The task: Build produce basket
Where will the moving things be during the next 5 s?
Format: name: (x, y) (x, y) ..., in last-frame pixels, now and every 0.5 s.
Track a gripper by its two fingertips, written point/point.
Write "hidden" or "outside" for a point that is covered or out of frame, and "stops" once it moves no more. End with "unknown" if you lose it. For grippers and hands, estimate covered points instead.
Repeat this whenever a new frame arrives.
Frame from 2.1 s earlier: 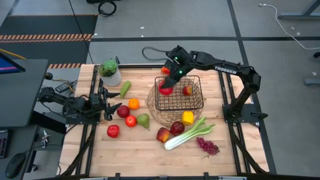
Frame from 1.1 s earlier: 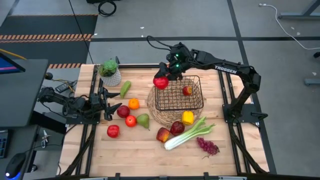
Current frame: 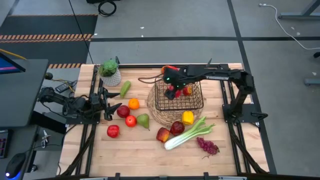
robot's right gripper: (168, 94)/(175, 85) (170, 93)/(177, 84) (168, 94)/(174, 84) (172, 94)/(178, 85) (172, 95)/(179, 85) (172, 94)/(178, 83) (175, 90)/(182, 79) (179, 112)/(185, 99) (170, 141)/(173, 127) (164, 148)/(159, 134) (165, 141)/(158, 129)

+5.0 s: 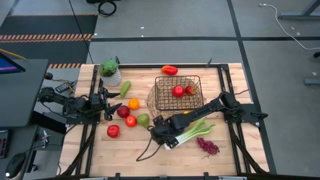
red-yellow mango: hidden hidden hidden hidden hidden (162, 136) (161, 135) (158, 129) hidden hidden hidden
robot's right gripper: (165, 141)/(158, 129) (166, 140)/(157, 129) (169, 140)/(159, 130) (168, 138)/(159, 129) (168, 139)/(159, 130) (170, 137)/(163, 129) (168, 136)/(162, 128) (166, 132)/(160, 123) (164, 125)/(160, 114) (173, 117)/(171, 106) (178, 110)/(178, 98)

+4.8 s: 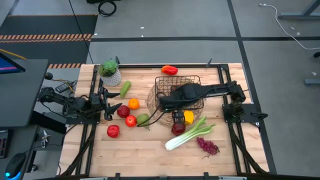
red-yellow mango: hidden (175, 94) (178, 92) (176, 91) (182, 91) (187, 91) (186, 91) (186, 86) (187, 80) (186, 83) (185, 87)
robot's right gripper: (174, 113)/(173, 101) (180, 106)/(181, 94) (184, 101)/(185, 89) (179, 100)/(181, 89) (186, 101)/(188, 90) (186, 97)/(189, 87) (185, 99)/(188, 89) (183, 93)/(187, 85) (183, 87)/(189, 82) (184, 95)/(189, 90) (182, 95)/(187, 89)

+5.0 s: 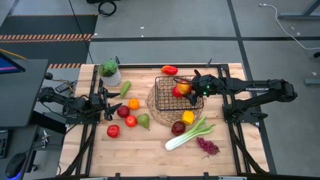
red-yellow mango: (185, 87) (184, 85) (184, 85) (184, 88) (183, 93) (177, 89) (170, 85) (166, 90) stops
robot's right gripper: (182, 95)/(187, 89) (182, 93)/(186, 85) (184, 91)/(187, 81) (187, 91)/(185, 81) (187, 95)/(183, 87) (181, 91)/(179, 82) (173, 91)/(175, 81) (169, 97)/(170, 88) (170, 99)/(172, 89) (172, 96)/(174, 84) (167, 97)/(169, 84)

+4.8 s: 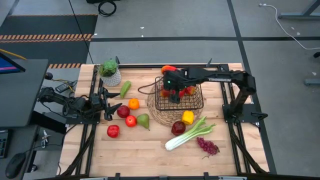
red-orange pepper: (170, 70) (170, 70) (170, 70) (170, 70) (170, 70) (170, 70) (170, 70) (170, 70) (168, 68) (163, 65) (162, 68)
robot's right gripper: (170, 96)/(172, 84) (167, 86)/(171, 74) (169, 69)/(175, 60) (167, 72)/(171, 64) (165, 73)/(170, 66) (167, 70)/(174, 64) (167, 72)/(173, 65) (169, 75)/(174, 68) (170, 74)/(173, 68) (163, 68)/(166, 61) (162, 73)/(164, 64)

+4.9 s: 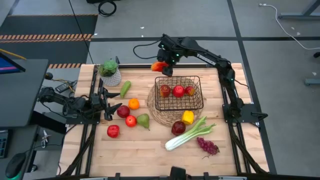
red-orange pepper: (161, 67) (165, 74) (169, 82) (173, 87) (175, 87) (178, 87) (178, 87) (173, 90) (169, 91) (171, 87) (180, 93)
robot's right gripper: (163, 72)/(165, 63) (169, 86)/(169, 76) (175, 94)/(175, 83) (177, 90)/(177, 80) (181, 91)/(179, 87) (181, 92)/(180, 87) (180, 90)/(184, 80) (177, 96)/(180, 90) (172, 96)/(170, 91) (171, 92)/(173, 84) (183, 98)/(186, 89)

